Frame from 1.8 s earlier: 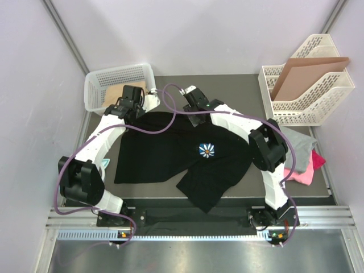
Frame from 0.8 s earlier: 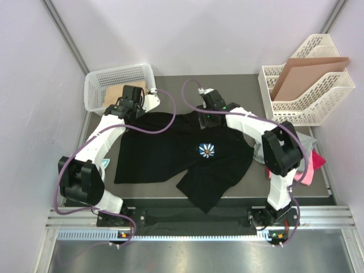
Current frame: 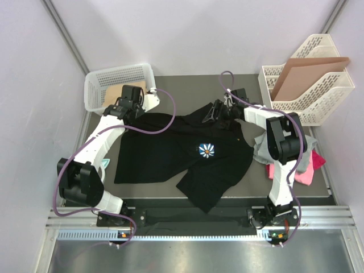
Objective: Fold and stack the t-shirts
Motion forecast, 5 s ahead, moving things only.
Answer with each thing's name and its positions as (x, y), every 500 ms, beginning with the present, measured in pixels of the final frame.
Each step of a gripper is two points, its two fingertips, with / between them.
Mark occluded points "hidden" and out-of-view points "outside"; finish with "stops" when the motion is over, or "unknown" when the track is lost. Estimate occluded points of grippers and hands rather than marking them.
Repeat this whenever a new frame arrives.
black t-shirt with daisy print: (185, 152) (185, 152) (185, 152) (181, 150) (177, 148) (174, 148) (172, 149) (172, 149) (172, 149) (173, 149) (188, 140)
robot's left gripper: (126, 112)/(126, 112) (126, 112)/(126, 112) (126, 112)/(126, 112) (126, 112)/(126, 112) (116, 94)/(116, 94) (111, 88)/(111, 88) (116, 110)/(116, 110) (118, 123)/(118, 123) (118, 122)/(118, 122) (117, 125)/(117, 125) (123, 119)/(123, 119)
robot's right gripper: (204, 122)/(212, 127) (206, 120)/(214, 126) (202, 121)/(205, 124) (203, 110)/(203, 110) (211, 92)/(211, 92) (222, 74)/(223, 74) (191, 116)/(200, 122) (182, 114)/(190, 119) (177, 120)/(182, 124) (175, 127)/(175, 127) (217, 91)/(217, 92)

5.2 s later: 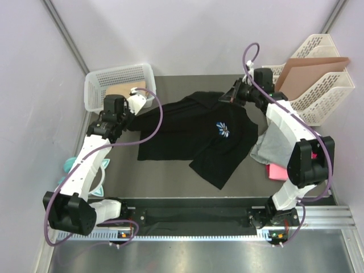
black t-shirt with daisy print: (198, 134) (197, 146) (197, 149) (190, 161) (183, 171) (183, 171) (183, 171) (183, 171) (183, 171) (183, 170) (183, 166)
robot's left gripper: (123, 118)/(123, 118) (116, 102)/(116, 102) (74, 109)/(74, 109) (112, 121)/(112, 121) (130, 110)/(130, 110) (131, 111)/(131, 111) (129, 110)/(129, 110) (128, 111)/(128, 111) (127, 113)/(127, 113) (127, 113)/(127, 113) (122, 113)/(122, 113)
robot's right gripper: (220, 99)/(221, 99) (224, 114)/(224, 114) (254, 133)/(254, 133) (225, 140)/(225, 140) (214, 141)/(228, 141) (214, 130)/(226, 130) (216, 130)/(230, 130) (226, 133)/(236, 141) (220, 126)/(227, 135) (221, 129)/(222, 129) (228, 99)/(228, 99)

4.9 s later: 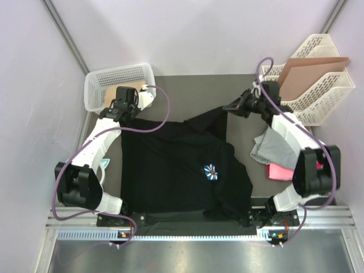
black t-shirt with daisy print: (183, 167) (182, 162) (178, 149) (176, 147) (177, 154) (178, 159) stops
robot's left gripper: (124, 113)/(124, 113) (120, 110)/(120, 110) (125, 97)/(125, 97) (120, 102)/(120, 102) (119, 131)/(119, 131) (112, 125)/(125, 136) (118, 125)/(131, 134) (116, 132)/(128, 140) (117, 131)/(129, 139) (117, 130)/(128, 138) (105, 127)/(116, 136)
robot's right gripper: (224, 108)/(224, 108) (233, 94)/(233, 94) (232, 70)/(232, 70) (227, 89)/(228, 89) (223, 125)/(223, 125) (212, 127)/(227, 130) (210, 121)/(221, 124) (213, 124)/(214, 124) (225, 113)/(225, 113) (221, 120)/(239, 122) (232, 139)/(250, 144)

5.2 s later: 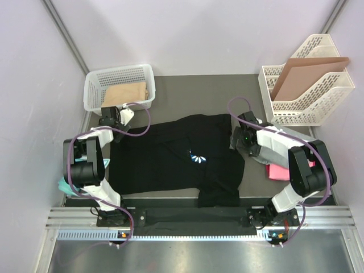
black t-shirt with daisy print: (179, 158) (179, 158) (182, 159) (185, 161) (185, 161) (185, 161) (185, 161) (185, 161) (186, 162) (187, 163) (188, 164)
robot's left gripper: (104, 128)/(116, 136) (104, 128)/(115, 137) (104, 127)/(116, 136) (106, 123)/(118, 132) (124, 128)/(134, 137) (122, 126)/(132, 135) (121, 126)/(132, 135) stops
robot's right gripper: (234, 150)/(249, 155) (236, 153)/(237, 153) (247, 148)/(247, 148) (251, 156)/(251, 156) (245, 154)/(251, 156) (242, 148)/(246, 149) (250, 154)/(250, 154) (242, 155)/(253, 159) (245, 160)/(245, 161) (255, 164)/(256, 165) (251, 136)/(260, 141)

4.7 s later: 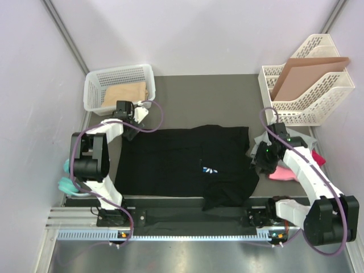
black t-shirt with daisy print: (188, 164) (188, 164) (188, 164) (188, 164) (188, 164) (189, 163) (190, 161) (191, 160) (191, 160) (191, 160) (191, 157)
robot's left gripper: (120, 126)/(130, 136) (118, 125)/(129, 134) (118, 125)/(128, 134) (117, 125)/(128, 134) (118, 127)/(128, 136) (117, 129)/(127, 138) (116, 128)/(127, 138) (110, 125)/(122, 133) (129, 130)/(140, 140) (128, 134)/(138, 142) (125, 132)/(136, 138)
robot's right gripper: (252, 167)/(260, 171) (245, 136)/(254, 140) (249, 139)/(253, 140) (246, 142)/(251, 144) (249, 142)/(249, 143) (255, 132)/(255, 132) (254, 122)/(255, 122) (250, 119)/(261, 122) (228, 140)/(237, 142) (228, 141)/(236, 142) (227, 136)/(235, 137)

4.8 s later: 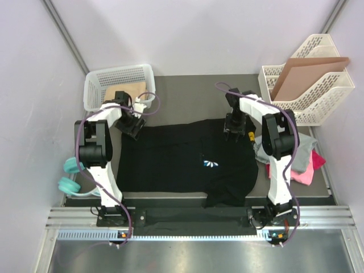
black t-shirt with daisy print: (191, 159) (191, 152) (191, 150) (190, 150) (190, 149) (190, 149) (190, 149) (190, 146) (191, 144) (191, 148) (188, 149)
robot's left gripper: (126, 133)/(137, 139) (123, 126)/(134, 132) (113, 115)/(127, 121) (121, 144)/(133, 156) (117, 174)/(127, 186) (118, 172)/(128, 184) (118, 169)/(128, 180) (124, 170)/(124, 170) (122, 158)/(122, 158) (118, 162)/(121, 165) (119, 155)/(121, 157)
robot's right gripper: (228, 139)/(236, 141) (225, 127)/(233, 129) (227, 107)/(240, 109) (228, 135)/(244, 135) (230, 187)/(246, 187) (230, 204)/(246, 203) (227, 202)/(242, 202) (234, 197)/(234, 197) (234, 190)/(235, 190) (237, 193)/(238, 193) (233, 183)/(233, 183)

